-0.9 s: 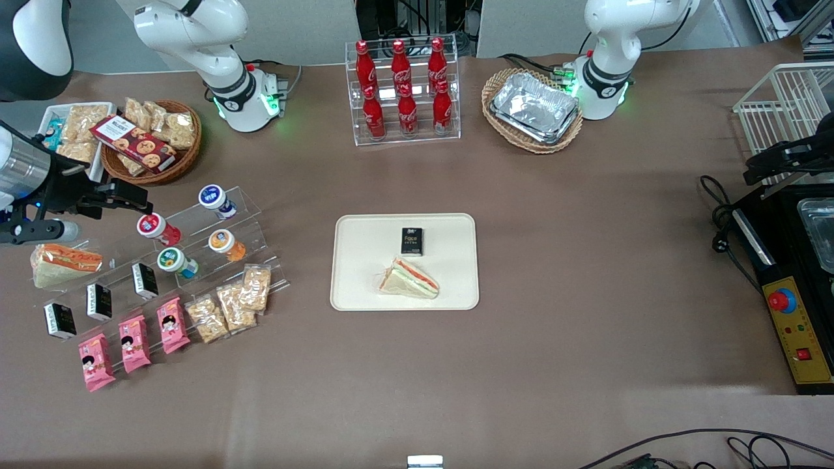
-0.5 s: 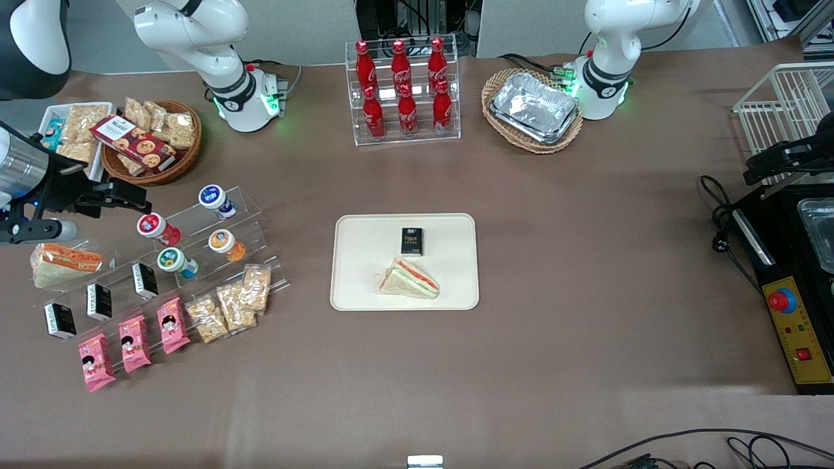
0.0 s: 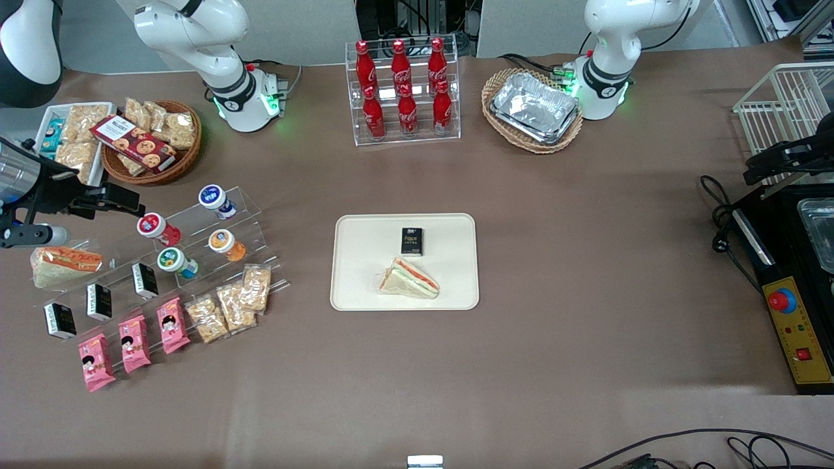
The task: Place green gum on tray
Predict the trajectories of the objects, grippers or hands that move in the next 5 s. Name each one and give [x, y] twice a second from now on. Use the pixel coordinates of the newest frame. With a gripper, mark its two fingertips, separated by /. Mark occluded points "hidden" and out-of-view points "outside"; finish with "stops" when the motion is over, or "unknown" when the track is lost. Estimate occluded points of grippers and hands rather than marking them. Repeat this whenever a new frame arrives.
gripper: [97, 214]/[143, 212] [98, 217]/[142, 214] [99, 234]/[141, 230] [116, 245]/[156, 241] [137, 249]/[175, 245] [137, 256]/[175, 251] [142, 260]/[179, 255] [146, 260]/[183, 256] [155, 263]/[190, 258] [161, 265]/[187, 261] [159, 264]/[182, 261]

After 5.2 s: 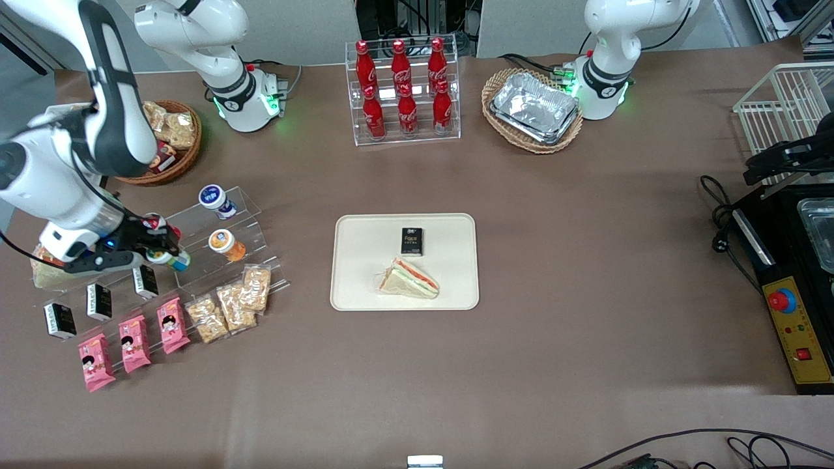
green gum canister: [168, 257] [178, 230] [244, 215] [304, 222] [340, 230] [352, 237] [356, 238] stops
gripper: [152, 256]/[176, 252] [161, 227]/[186, 225] [226, 212]/[251, 214] [291, 216]/[314, 220] [330, 224]/[351, 230] [341, 233]/[361, 240] [347, 236]/[366, 243] [345, 232]/[373, 243] [315, 230]/[348, 243] [239, 238]/[275, 249] [146, 238]/[185, 243]

